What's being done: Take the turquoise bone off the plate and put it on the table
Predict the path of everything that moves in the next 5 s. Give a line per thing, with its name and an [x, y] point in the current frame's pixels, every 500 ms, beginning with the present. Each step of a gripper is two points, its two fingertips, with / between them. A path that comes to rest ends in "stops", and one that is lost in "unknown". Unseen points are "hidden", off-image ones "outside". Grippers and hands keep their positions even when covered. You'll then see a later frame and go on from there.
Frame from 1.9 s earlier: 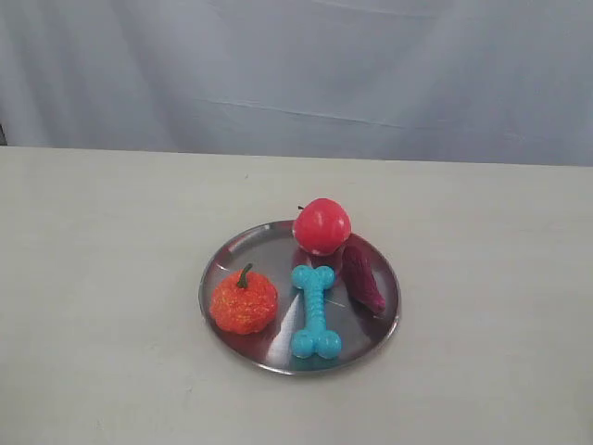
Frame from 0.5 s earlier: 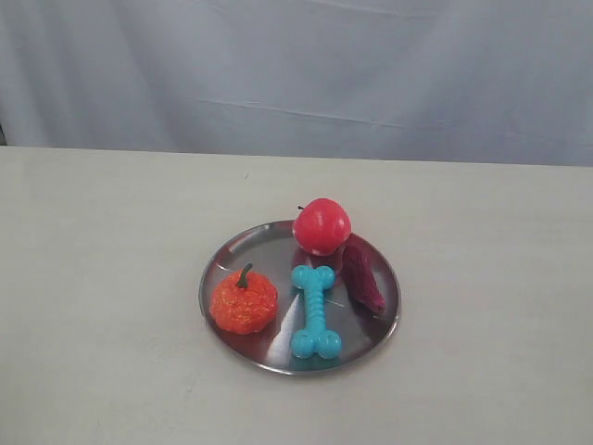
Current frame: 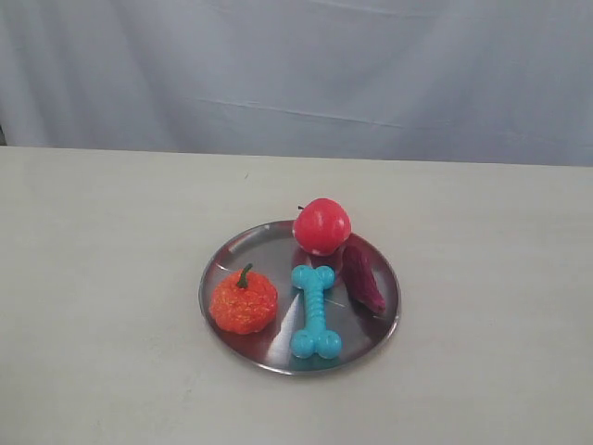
robot's right gripper: outside outside [522, 269]/[522, 269] [354, 226]/[354, 226] [333, 271]/[333, 271] [313, 274]/[313, 274] [299, 281]/[345, 272] [298, 279]/[344, 271] [291, 292]/[336, 284] [289, 307]/[333, 300] [289, 307]/[333, 300]

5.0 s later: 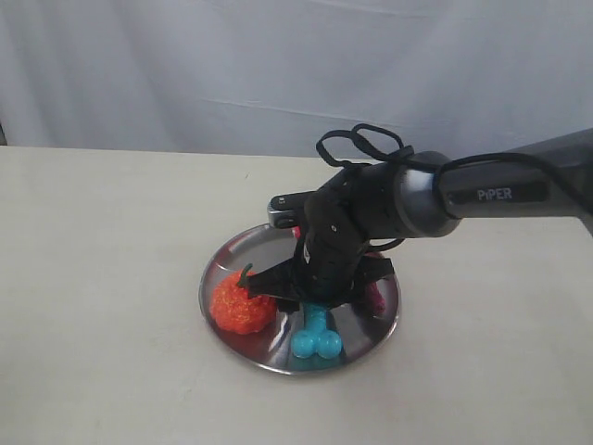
turquoise toy bone: [314, 311] [314, 311] [315, 312] [378, 279] [441, 245] [458, 251] [444, 283] [435, 302] stops
robot's right gripper: [289, 307]/[333, 300] [295, 307]/[329, 302] [301, 307]/[325, 303] [305, 238]/[331, 236] [438, 202]/[468, 199] [443, 268]/[468, 267] [424, 291]/[448, 289] [422, 294]/[445, 292] stops

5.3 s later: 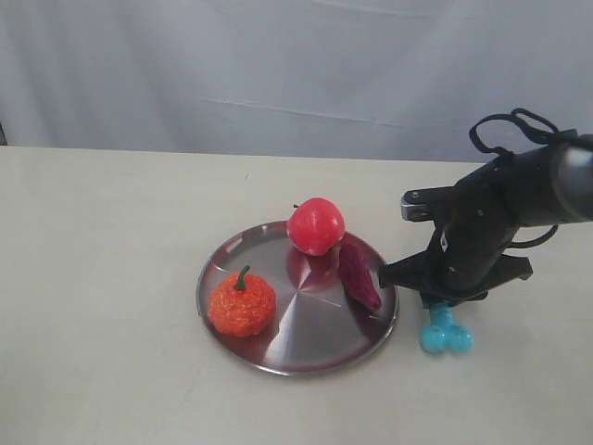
robot's right gripper: [427, 300]/[451, 299] [427, 300]/[451, 299] [415, 299]/[462, 298] [437, 260]/[489, 260] outside outside outside outside outside outside outside

